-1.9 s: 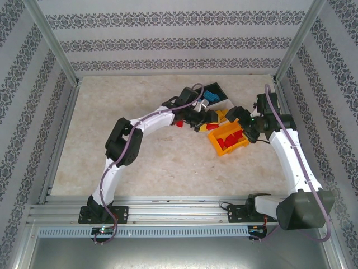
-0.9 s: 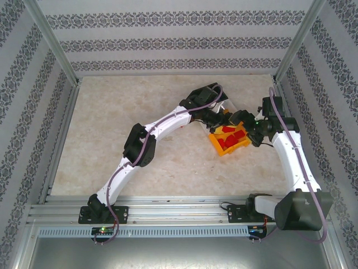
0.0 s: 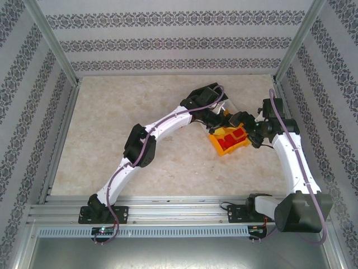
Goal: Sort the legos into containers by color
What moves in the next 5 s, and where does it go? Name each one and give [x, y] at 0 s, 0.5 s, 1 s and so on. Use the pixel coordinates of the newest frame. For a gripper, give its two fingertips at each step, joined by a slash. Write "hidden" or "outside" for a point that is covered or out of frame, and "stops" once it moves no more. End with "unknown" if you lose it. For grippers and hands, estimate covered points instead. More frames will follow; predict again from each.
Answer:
red stepped lego brick: hidden [172, 120] [172, 120] [172, 120] [172, 120] [173, 120] [166, 123] [161, 127] [175, 122] [197, 113] [220, 116]
robot's left gripper: [224, 132]/[235, 128] [208, 131]/[221, 129] [164, 122]/[181, 115] [164, 119]/[178, 107] [167, 122]/[175, 112] [170, 120]/[173, 116] [167, 123]/[169, 120] [159, 124]/[161, 121] [164, 118]/[166, 115] [193, 107]/[196, 104] [220, 114]/[223, 111]
robot's right gripper: [232, 123]/[246, 138] [231, 123]/[244, 138] [218, 124]/[231, 138] [217, 124]/[230, 138] [217, 125]/[230, 139] [220, 125]/[233, 139] [221, 128]/[235, 141] [215, 134]/[228, 149] [195, 143]/[210, 155] [197, 153]/[212, 164] [213, 162]/[226, 175]

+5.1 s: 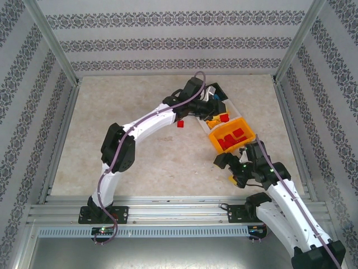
red stepped lego brick: [224, 118] [230, 127] [226, 134] [227, 134] [227, 135] [227, 136] [227, 136] [227, 136] [227, 136] hidden hidden
robot's left gripper: [223, 114]/[226, 112] [229, 124]/[233, 122] [223, 130]/[228, 129] [222, 130]/[238, 125] [216, 123]/[234, 120] [183, 112]/[205, 113] [130, 140]/[146, 129] [129, 146]/[144, 135] [128, 149]/[144, 139] [126, 143]/[143, 134] [126, 143]/[144, 136]
robot's right gripper: [215, 164]/[228, 178] [215, 167]/[230, 179] [214, 162]/[231, 171] [213, 161]/[231, 167] [213, 161]/[231, 167] [209, 155]/[227, 161] [199, 131]/[217, 137] [181, 120]/[200, 126] [175, 117]/[190, 120] [176, 123]/[188, 125] [178, 125]/[186, 126]

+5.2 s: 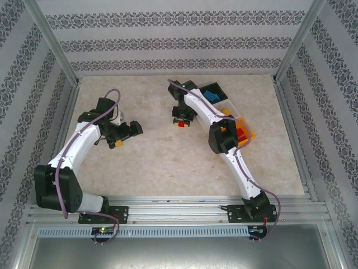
small red square lego brick: [181, 124] [181, 121] [190, 108] [217, 91] [237, 105] [239, 118] [241, 128] [241, 129] [239, 130] [235, 130] [235, 130]
robot's left gripper: [123, 143]/[140, 134] [126, 144]/[142, 135] [133, 143]/[147, 133] [138, 133]/[152, 124] [146, 129]/[160, 120] [151, 131]/[166, 122] [150, 131]/[165, 122] [150, 131]/[165, 121] [150, 131]/[165, 121] [148, 130]/[163, 121] [139, 127]/[156, 119]
robot's right gripper: [180, 125]/[185, 126] [179, 123]/[183, 125] [186, 106]/[190, 108] [215, 85]/[220, 88] [234, 109]/[239, 111] [236, 127]/[240, 130] [238, 126]/[242, 129] [237, 127]/[241, 130] [235, 129]/[240, 133] [234, 124]/[244, 132] [233, 113]/[245, 122]

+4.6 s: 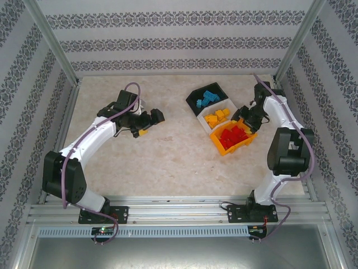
robot's left gripper: [148, 130]/[163, 121] [133, 122]/[151, 115] [108, 117]/[128, 113] [92, 124]/[115, 118] [86, 129]/[108, 123] [93, 131]/[114, 127] [101, 129]/[120, 127] [104, 130]/[124, 129] [102, 124]/[122, 122] stops
robot's right gripper: [234, 123]/[245, 131] [229, 108]/[245, 119] [229, 105]/[250, 101] [232, 123]/[252, 121] [229, 125]/[248, 124] [228, 122]/[246, 120] [228, 122]/[245, 120] [227, 123]/[245, 121] [234, 121]/[253, 122] stops

